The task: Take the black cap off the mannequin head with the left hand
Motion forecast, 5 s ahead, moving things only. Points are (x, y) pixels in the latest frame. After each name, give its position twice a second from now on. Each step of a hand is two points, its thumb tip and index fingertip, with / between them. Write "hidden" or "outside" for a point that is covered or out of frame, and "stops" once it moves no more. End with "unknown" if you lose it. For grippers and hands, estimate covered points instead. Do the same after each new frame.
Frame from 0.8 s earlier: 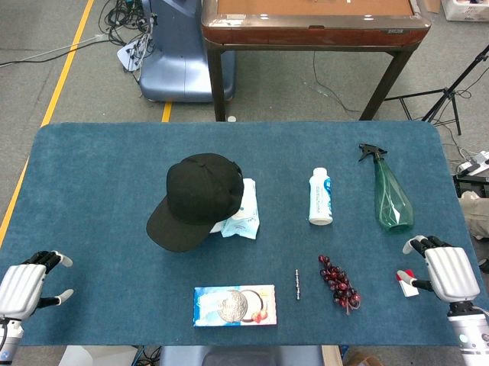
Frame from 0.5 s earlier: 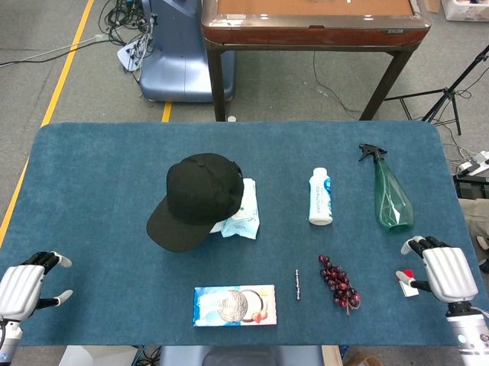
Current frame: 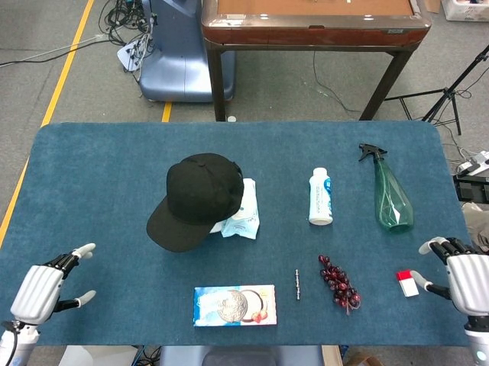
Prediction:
black baseball cap: (196, 201) (196, 201) (196, 201) (196, 201) (196, 200) (197, 197) (198, 194) (197, 190) (195, 181) (188, 174) (174, 172)
left robot hand: (95, 293)/(94, 246) (132, 279)/(137, 242) (154, 262)/(161, 230) (163, 254)/(169, 224) (169, 248)/(174, 218) (168, 244)/(172, 216) (164, 240)/(169, 219) (164, 235)/(167, 219) (165, 223)/(168, 209) (164, 204)/(166, 192) (154, 185)/(156, 175)

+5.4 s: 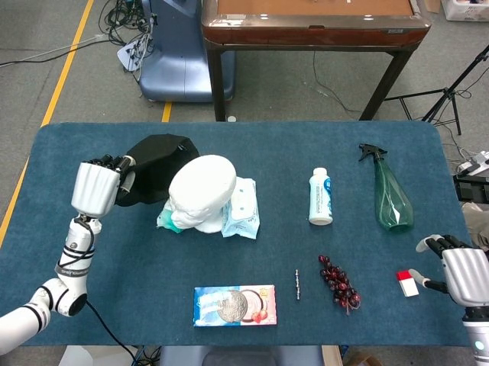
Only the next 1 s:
black baseball cap: (156, 169) (120, 168) (121, 191)
left robot hand: (132, 173)/(134, 163) (113, 185)/(117, 176) (125, 226)/(130, 218)

